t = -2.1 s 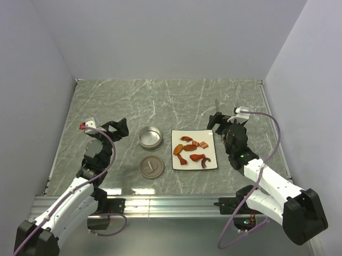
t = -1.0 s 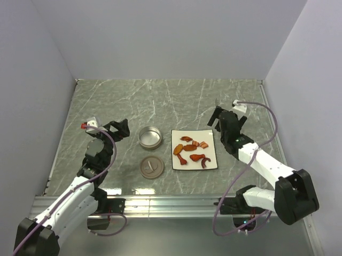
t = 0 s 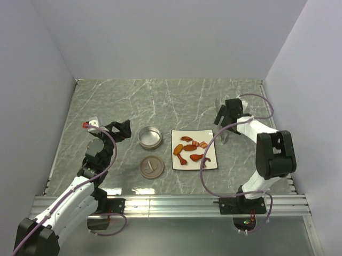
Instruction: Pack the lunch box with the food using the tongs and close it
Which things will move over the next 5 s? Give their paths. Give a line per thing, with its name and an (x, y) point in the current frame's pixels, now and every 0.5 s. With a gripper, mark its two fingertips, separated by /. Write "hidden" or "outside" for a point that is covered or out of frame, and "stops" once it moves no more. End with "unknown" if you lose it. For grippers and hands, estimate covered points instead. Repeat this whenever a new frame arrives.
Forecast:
metal tongs: (226, 121) (226, 121) (225, 120) (223, 119) (219, 118) (212, 123) (200, 141) (196, 153) (193, 165) (190, 166) (187, 165)
robot's right gripper: (218, 124)/(233, 130) (219, 121)/(234, 127) (218, 122)/(231, 126) (219, 124)/(229, 127) (215, 117)/(224, 119) (209, 120)/(219, 122) (197, 143)/(206, 143) (191, 163)/(200, 162) (189, 169)/(200, 168) (188, 170)/(198, 169) (183, 169)/(194, 167)

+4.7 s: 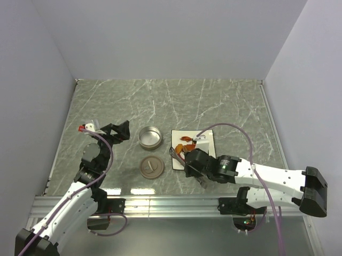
metal tongs: (188, 166) (186, 165) (184, 159) (182, 153) (175, 149) (168, 147) (166, 146) (167, 145) (177, 150) (189, 166) (194, 175)
orange chicken wing: (178, 149) (177, 148) (176, 141) (174, 135) (164, 132) (157, 131) (154, 132) (154, 134) stops
robot's right gripper: (185, 169)/(196, 168) (183, 168)/(193, 166) (186, 168)/(191, 167) (181, 157)/(186, 156) (172, 152)/(177, 150) (166, 151)/(171, 149) (164, 149)/(170, 147) (163, 148)/(170, 145) (176, 147)/(184, 145) (186, 172)/(194, 170) (192, 179)/(200, 177)

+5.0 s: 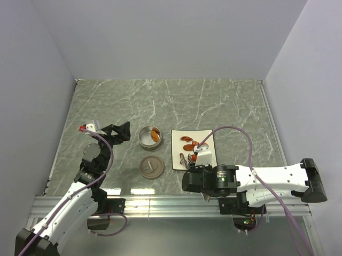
metal tongs: (194, 175) (193, 176) (192, 177) (186, 167) (172, 154) (161, 149) (158, 147) (161, 147) (178, 148) (194, 159) (202, 163)
slim red drumstick: (183, 159) (183, 159) (183, 159) (177, 148) (163, 137) (151, 134) (146, 134) hidden (148, 143) stops
robot's right gripper: (193, 179)/(200, 177) (191, 180)/(199, 178) (190, 180)/(196, 179) (186, 172)/(191, 170) (172, 156)/(177, 154) (158, 150)/(162, 148) (155, 152)/(163, 148) (155, 152)/(163, 147) (174, 151)/(183, 148) (192, 162)/(201, 160) (200, 167)/(209, 166)

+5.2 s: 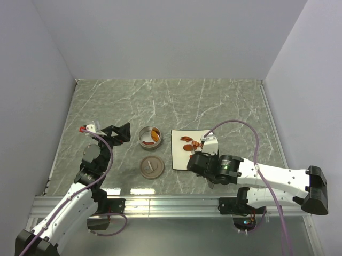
metal tongs: (204, 163) (202, 161) (201, 159) (201, 159) (199, 156) (186, 152) (173, 148) (163, 145) (174, 148) (183, 150) (189, 154)
striped pork belly piece: (196, 143) (196, 143) (196, 143) (196, 142) (194, 137) hidden hidden hidden hidden (149, 138) (149, 138)
robot's right gripper: (200, 167)/(209, 165) (198, 163)/(207, 162) (198, 161)/(206, 161) (199, 162)/(206, 161) (197, 156)/(202, 156) (183, 150)/(188, 148) (162, 149)/(167, 146) (159, 149)/(166, 146) (160, 149)/(168, 145) (184, 156)/(193, 153) (193, 163)/(202, 161)

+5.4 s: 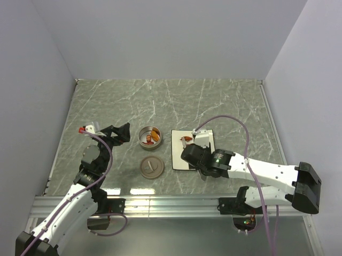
metal tongs: (194, 157) (192, 154) (190, 153) (189, 150) (188, 146) (179, 149) (180, 158) (176, 162) (170, 161) (167, 162) (170, 162)
red-orange shrimp: (186, 139) (186, 139) (185, 138) (181, 138) (175, 138) (160, 151) (157, 151) (157, 150) (157, 150) (156, 150) (159, 149)
robot's right gripper: (192, 160)/(201, 158) (190, 158)/(199, 156) (187, 156)/(197, 155) (189, 156)/(195, 155) (185, 148)/(189, 148) (169, 148)/(174, 146) (173, 163)/(181, 159) (170, 168)/(179, 164) (164, 167)/(174, 163) (163, 166)/(173, 162) (167, 167)/(171, 165)

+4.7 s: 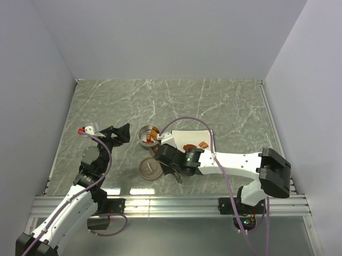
metal tongs: (167, 163) (173, 161) (177, 156) (171, 144) (164, 141) (165, 141) (181, 153) (196, 162) (206, 169) (201, 170) (198, 169)
red-orange shrimp: (156, 150) (162, 148) (166, 141) (161, 130) (154, 130) (152, 138) stops
robot's right gripper: (164, 167)/(171, 163) (170, 166)/(174, 164) (177, 161)/(180, 159) (168, 145)/(172, 143) (162, 144)/(167, 141) (160, 144)/(167, 140) (176, 147)/(183, 144) (195, 166)/(203, 164) (202, 169)/(211, 169) (199, 170)/(207, 169) (194, 170)/(202, 168)

